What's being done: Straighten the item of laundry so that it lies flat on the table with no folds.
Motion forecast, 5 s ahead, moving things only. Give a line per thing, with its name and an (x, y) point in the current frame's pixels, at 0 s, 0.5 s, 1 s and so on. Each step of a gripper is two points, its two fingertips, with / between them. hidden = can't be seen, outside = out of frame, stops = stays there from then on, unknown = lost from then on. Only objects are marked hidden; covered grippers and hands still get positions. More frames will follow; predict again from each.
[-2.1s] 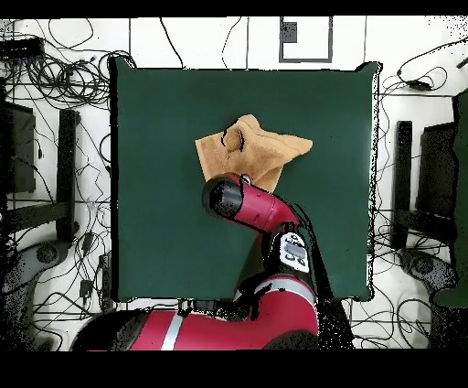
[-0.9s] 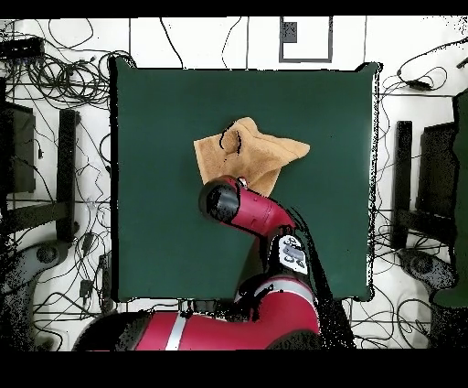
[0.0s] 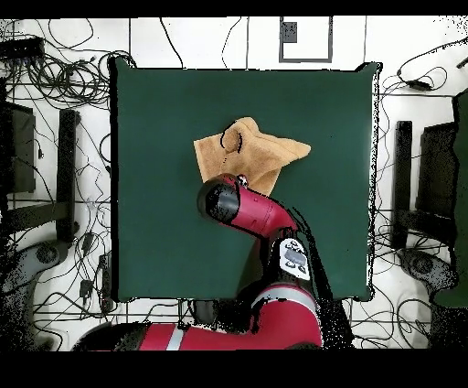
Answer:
gripper: (226, 181)/(239, 179) (225, 178)/(238, 176) (219, 168)/(233, 165) (215, 148)/(230, 145) (213, 126)/(229, 124) (211, 125)/(226, 123) (212, 131)/(227, 130) (212, 136)/(227, 135) (210, 137)/(224, 136) (207, 137)/(222, 135) (213, 134)/(228, 133)

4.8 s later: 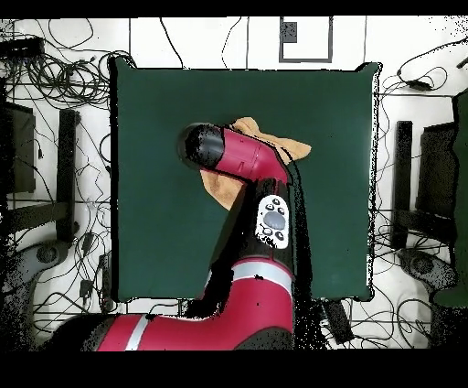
orange towel: (246, 165) (247, 163) (248, 160) (249, 160) (257, 165) (268, 167) (271, 168) stops
gripper: (209, 134)/(223, 133) (217, 137)/(231, 136) (218, 128)/(232, 127) (221, 127)/(234, 126) (247, 127)/(261, 127) (291, 140)/(305, 141) (296, 148)/(310, 149) (284, 146)/(299, 146) (259, 133)/(274, 134) (262, 127)/(278, 129) (265, 127)/(280, 129)

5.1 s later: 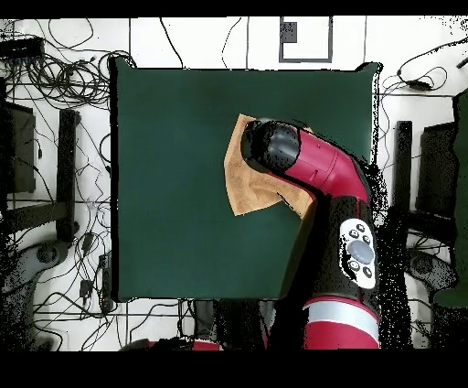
gripper: (265, 127)/(280, 129) (266, 129)/(281, 131) (274, 133)/(289, 136) (283, 137)/(298, 140) (285, 139)/(301, 143) (284, 141)/(299, 144) (275, 157)/(288, 160) (271, 163)/(285, 166) (271, 163)/(285, 166) (273, 163)/(286, 166) (272, 168)/(287, 169)

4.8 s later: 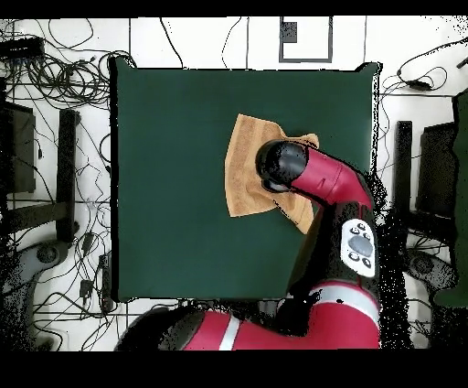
gripper: (273, 165)/(287, 166) (273, 169)/(289, 170) (280, 163)/(297, 164) (309, 155)/(326, 158) (318, 150)/(334, 154) (314, 149)/(331, 152) (313, 149)/(329, 152) (306, 151)/(321, 154) (296, 151)/(312, 153) (290, 140)/(304, 142) (288, 137)/(302, 138)

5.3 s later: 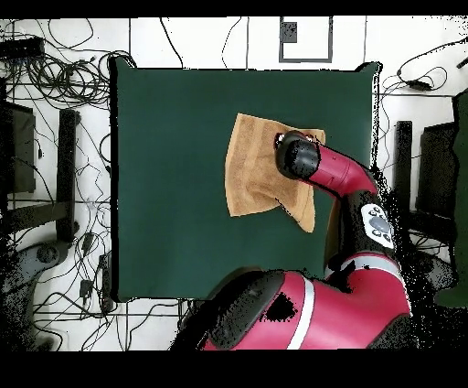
gripper: (288, 136)/(301, 137) (288, 136)/(301, 137) (292, 138)/(306, 139) (305, 136)/(320, 138) (309, 132)/(324, 134) (304, 129)/(319, 131) (296, 133)/(311, 134) (294, 134)/(308, 136) (289, 140)/(304, 142) (287, 144)/(301, 145) (286, 143)/(300, 145)

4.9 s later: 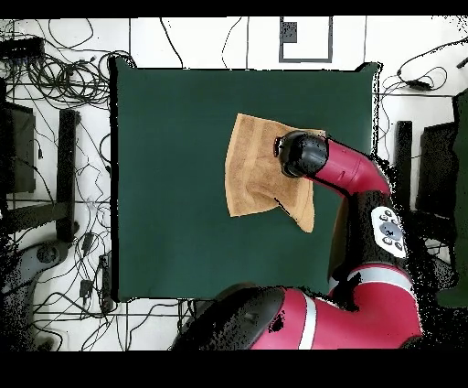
gripper: (287, 144)/(301, 145) (282, 143)/(296, 144) (267, 151)/(281, 152) (267, 151)/(281, 151) (267, 151)/(281, 151) (267, 151)/(280, 151) (266, 151)/(280, 151) (257, 149)/(271, 149) (236, 146)/(250, 145) (228, 144)/(241, 143) (228, 145)/(241, 144)

